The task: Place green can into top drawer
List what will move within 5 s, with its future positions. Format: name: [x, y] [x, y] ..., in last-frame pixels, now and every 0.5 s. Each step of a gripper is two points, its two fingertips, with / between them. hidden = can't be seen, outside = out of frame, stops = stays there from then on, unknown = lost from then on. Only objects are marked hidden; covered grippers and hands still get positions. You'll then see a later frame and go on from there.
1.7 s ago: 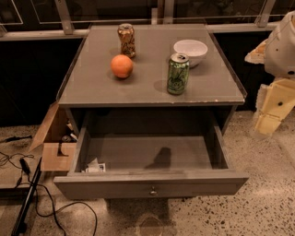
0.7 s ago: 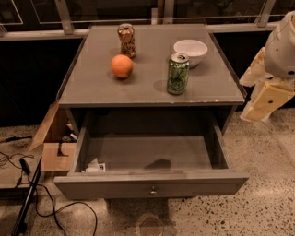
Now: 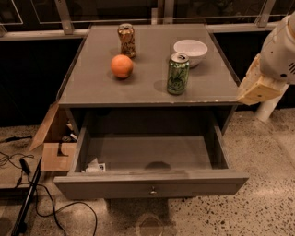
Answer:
green soda can: [178, 74] [178, 74] [178, 74] [178, 74] [178, 74] [178, 74] [178, 74] [180, 74] [184, 72] stops
robot gripper with yellow fingers: [239, 100]/[239, 91] [232, 98]/[233, 91] [226, 96]/[227, 90] [221, 95]/[223, 90] [216, 92]/[218, 87] [197, 83]/[200, 78] [185, 78]/[188, 74] [177, 81]/[186, 67] [171, 96]/[194, 53] [169, 95]/[193, 54] [168, 94]/[193, 54]

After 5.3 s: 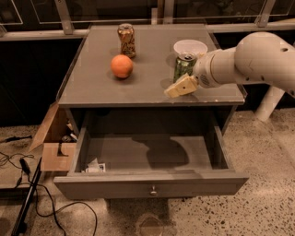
green soda can: [185, 73] [180, 72] [172, 72] [172, 73] [171, 74] [177, 77] [184, 82] [184, 93] [184, 112] [183, 129] [180, 137]
robot gripper with yellow fingers: [166, 94]/[192, 54] [162, 90]/[185, 57] [162, 82]/[173, 63] [163, 82]/[173, 63] [162, 83]/[173, 64] [167, 88]/[178, 66] [173, 93]/[186, 69] [174, 105]/[186, 81] [175, 123]/[186, 100] [174, 140]/[184, 118] [171, 148]/[181, 126]

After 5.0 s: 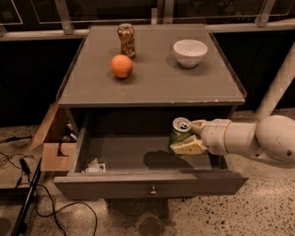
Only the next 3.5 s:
green soda can: [180, 137] [174, 140] [167, 143] [161, 147] [158, 149] [157, 149] [157, 147] [158, 145]
robot gripper with yellow fingers: [171, 148]/[181, 126] [165, 152]/[174, 130] [159, 154]/[167, 133] [154, 159]/[161, 137] [151, 160]/[159, 139] [151, 159]/[158, 139] [150, 158]/[157, 138] [151, 155]/[158, 135]

